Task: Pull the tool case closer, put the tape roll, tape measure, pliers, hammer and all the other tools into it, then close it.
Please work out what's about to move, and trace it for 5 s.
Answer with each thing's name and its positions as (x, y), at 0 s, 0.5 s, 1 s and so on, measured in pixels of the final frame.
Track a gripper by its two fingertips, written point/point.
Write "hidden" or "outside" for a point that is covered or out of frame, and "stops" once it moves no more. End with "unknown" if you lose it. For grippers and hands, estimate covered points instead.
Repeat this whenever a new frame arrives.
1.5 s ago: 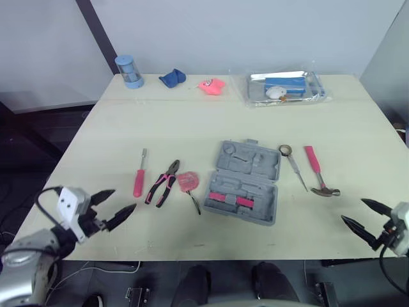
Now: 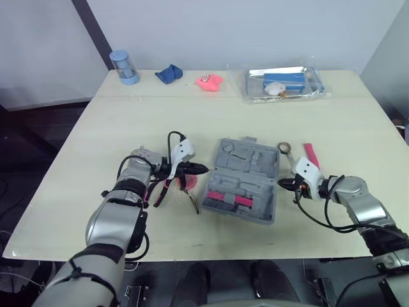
gray tool case: (242, 181) (242, 181) (242, 180) (244, 183) (243, 195) (242, 207) (240, 219) (241, 226) (243, 230) stops
left gripper: (208, 169)/(209, 171) (209, 169)/(210, 171) (215, 167)/(215, 169) (215, 175)/(215, 177) (213, 187)/(213, 189) (210, 199)/(210, 201) (208, 211)/(207, 213) (208, 217)/(207, 219) (208, 221)/(207, 223) stops
right gripper: (277, 182)/(277, 184) (270, 180)/(271, 182) (270, 180)/(270, 182) (272, 183)/(272, 184) (271, 192)/(272, 194) (270, 202)/(271, 203) (270, 211)/(270, 212) (271, 217)/(272, 219) (273, 221)/(273, 222) stops

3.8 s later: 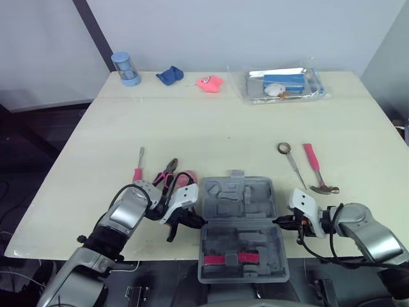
left gripper: (208, 221)/(207, 223) (209, 221)/(208, 223) (210, 220)/(209, 222) (212, 219)/(211, 221) (212, 217)/(212, 219) (196, 213)/(196, 215) (125, 209)/(140, 216) (91, 213)/(113, 221) (116, 193)/(135, 209) (161, 168)/(174, 194) (173, 167)/(187, 195)
right gripper: (272, 221)/(272, 223) (273, 220)/(273, 222) (274, 220)/(274, 222) (275, 220)/(275, 221) (277, 220)/(277, 222) (305, 220)/(304, 222) (363, 221)/(351, 228) (390, 216)/(370, 226) (358, 180)/(339, 198) (310, 150)/(300, 172) (292, 145)/(286, 165)

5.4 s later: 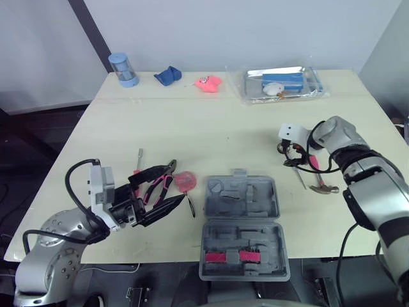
black tape roll: (285, 150) (285, 150) (285, 150) (283, 150) (282, 151) (286, 155) (306, 177) (308, 202) (308, 212) stops
left gripper: (171, 166)/(185, 194) (167, 167)/(183, 194) (162, 168)/(181, 194) (161, 165)/(180, 190) (161, 162)/(180, 187) (169, 164)/(187, 192) (182, 182)/(192, 216) (190, 190)/(196, 227) (192, 191)/(196, 231) (194, 193)/(195, 234) (194, 195)/(194, 237)
right gripper: (286, 145)/(283, 164) (282, 144)/(278, 163) (278, 143)/(272, 163) (280, 145)/(277, 159) (283, 147)/(281, 156) (288, 151)/(285, 160) (308, 172)/(306, 182) (311, 197)/(309, 208) (313, 205)/(313, 224) (312, 204)/(314, 231) (309, 207)/(310, 224)

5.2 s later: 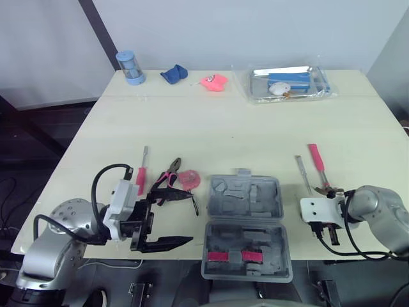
black tape roll: (309, 213) (314, 209) (267, 184) (222, 186) (219, 187) (218, 186) stops
left gripper: (194, 195)/(194, 238) (191, 194)/(192, 235) (176, 188)/(185, 222) (156, 187)/(175, 214) (151, 186)/(173, 211) (152, 185)/(173, 211) (152, 185)/(172, 212) (153, 185)/(171, 211) stops
right gripper: (308, 209)/(309, 219) (314, 203)/(314, 214) (265, 178)/(267, 189) (221, 181)/(223, 191) (218, 182)/(220, 192) (217, 181)/(218, 191) (215, 180)/(218, 192) (214, 179)/(218, 195) (211, 178)/(211, 186) stops

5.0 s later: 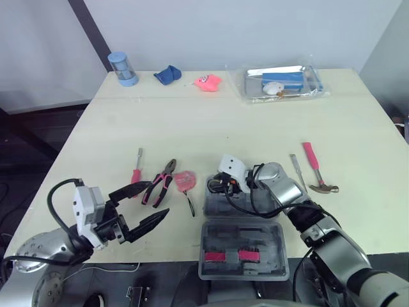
left gripper: (152, 182)/(170, 209) (146, 178)/(164, 204) (117, 183)/(139, 199) (118, 184)/(140, 199) (120, 185)/(142, 198) (124, 187)/(147, 198) (142, 189)/(166, 196) (160, 192)/(185, 194) (173, 194)/(198, 193) (180, 192)/(197, 192) (186, 195)/(189, 196)
right gripper: (211, 177)/(209, 188) (216, 168)/(213, 180) (292, 169)/(285, 178) (313, 176)/(301, 187) (335, 183)/(317, 196) (349, 188)/(328, 204) (334, 186)/(319, 209) (319, 184)/(310, 214) (310, 182)/(304, 216) (307, 179)/(301, 213) (304, 179)/(298, 214)

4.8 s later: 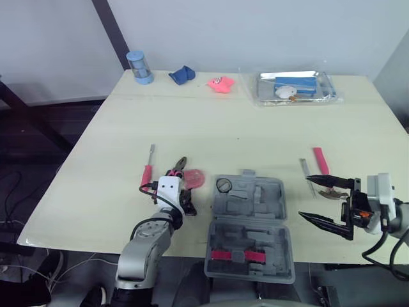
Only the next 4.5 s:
pink tape measure: (193, 180) (190, 190) (186, 205) (184, 213) (184, 214) (184, 214) (184, 214) (183, 215) (182, 215) (180, 216)
left gripper: (188, 190)/(190, 191) (184, 203)/(187, 204) (180, 219)/(183, 220) (172, 227)/(188, 233) (167, 217)/(186, 235) (172, 205)/(184, 231) (182, 201)/(189, 227) (187, 202)/(193, 228) (183, 203)/(190, 228) (180, 204)/(187, 228)
right gripper: (305, 178)/(298, 212) (303, 181)/(299, 217) (300, 187)/(301, 226) (299, 190)/(302, 231) (298, 190)/(299, 231) (297, 190)/(298, 229) (297, 188)/(298, 227) stops

